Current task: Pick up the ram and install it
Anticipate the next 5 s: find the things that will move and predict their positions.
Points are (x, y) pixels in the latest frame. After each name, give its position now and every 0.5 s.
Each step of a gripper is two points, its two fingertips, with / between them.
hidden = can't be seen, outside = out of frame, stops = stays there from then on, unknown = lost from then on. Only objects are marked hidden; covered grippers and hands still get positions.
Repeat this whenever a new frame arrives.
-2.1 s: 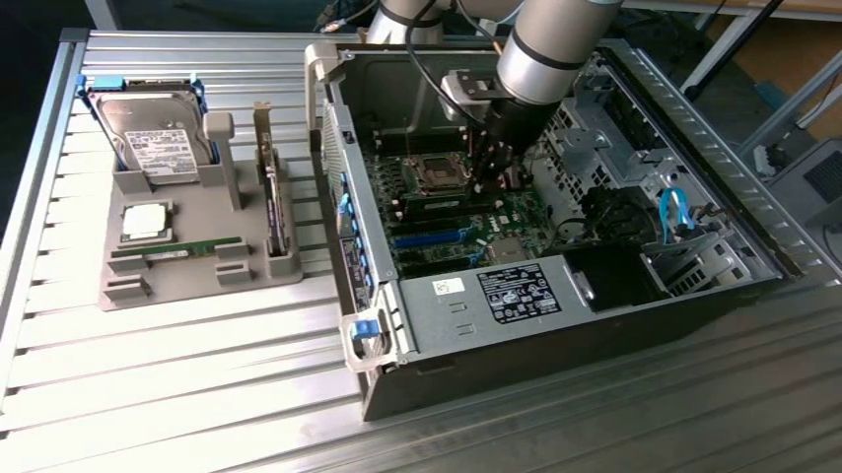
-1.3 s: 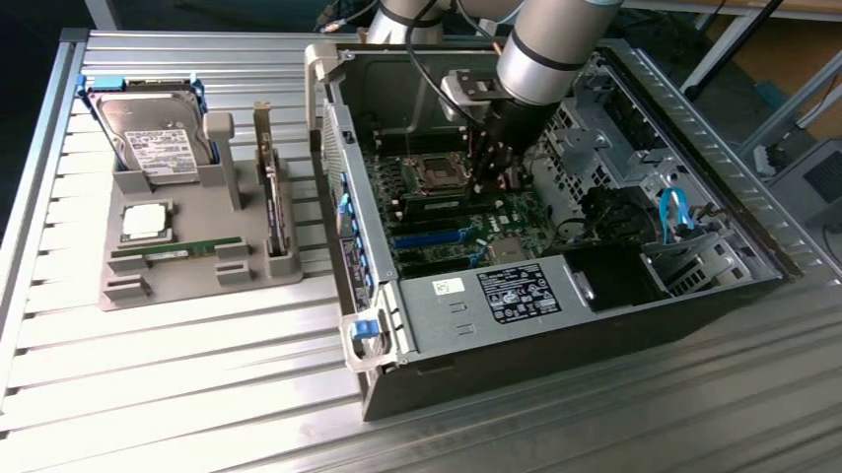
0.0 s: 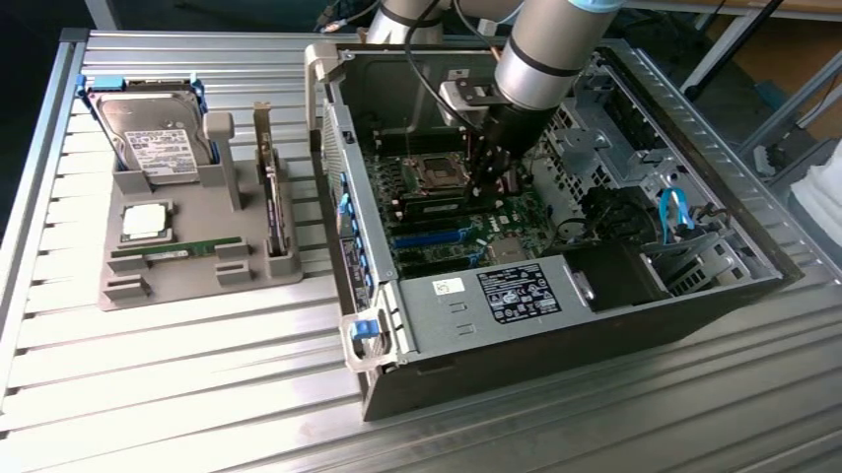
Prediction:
black robot gripper: (471, 204)/(468, 198) (471, 204)/(468, 198) (472, 205)/(467, 196) (472, 206)/(465, 194) (472, 206)/(465, 193) (474, 202)/(466, 189) (475, 196)/(467, 184) (477, 191)/(469, 179) (480, 185)/(471, 173) (483, 179)/(474, 167) (485, 174)/(475, 163)

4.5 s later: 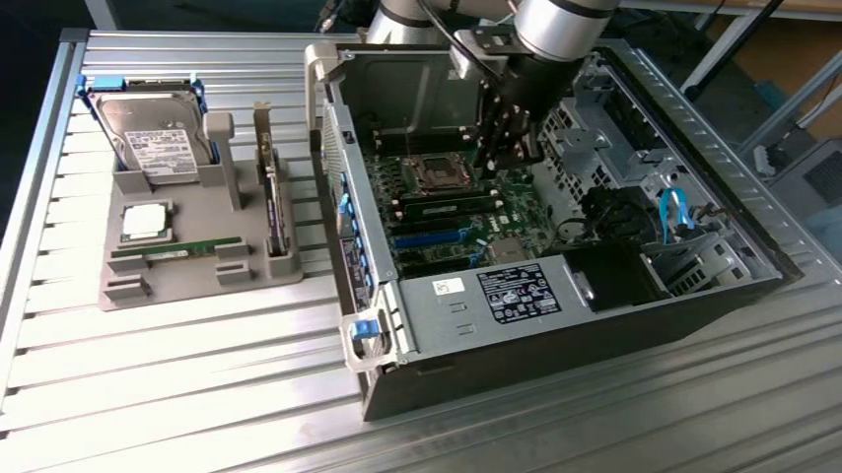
black robot gripper: (483, 179)/(474, 167) (485, 174)/(475, 163) (487, 170)/(476, 158) (489, 166)/(478, 154) (491, 160)/(479, 148) (492, 157)/(481, 145) stops

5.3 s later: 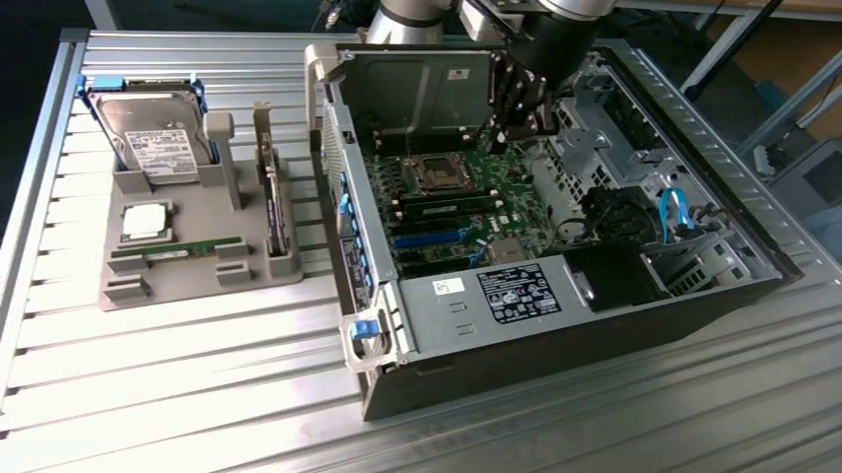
black robot gripper: (492, 152)/(488, 147) (493, 152)/(489, 147) (495, 152)/(491, 147) (499, 152)/(495, 147) (504, 152)/(500, 147) (509, 152)/(505, 147) (513, 152)/(509, 147) (515, 151)/(511, 146) stops

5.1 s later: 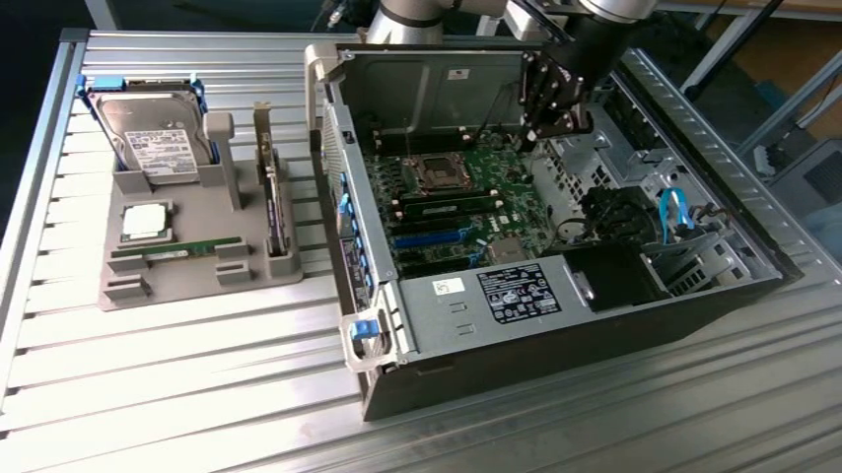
black robot gripper: (521, 151)/(517, 146) (519, 155)/(515, 150) (517, 159)/(513, 154) (514, 164)/(510, 159) (512, 168)/(509, 162) (511, 171)/(507, 166) (509, 175)/(506, 169) (507, 180)/(504, 175) (504, 186)/(501, 181) (501, 191)/(499, 185) (498, 196)/(495, 190)

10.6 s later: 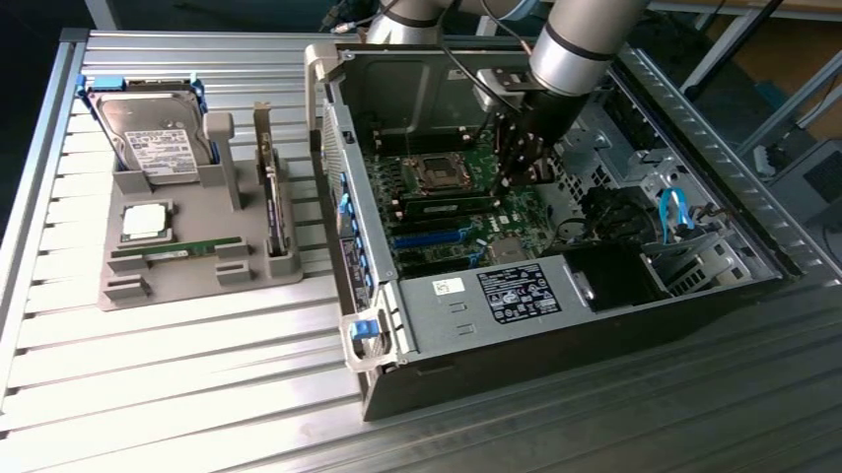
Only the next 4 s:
black robot gripper: (497, 194)/(495, 189) (498, 192)/(496, 186) (499, 189)/(497, 184) (500, 188)/(497, 183) (500, 188)/(497, 183) (496, 188)/(493, 183) (489, 189)/(487, 184) (478, 190)/(475, 185) (461, 192)/(459, 187)

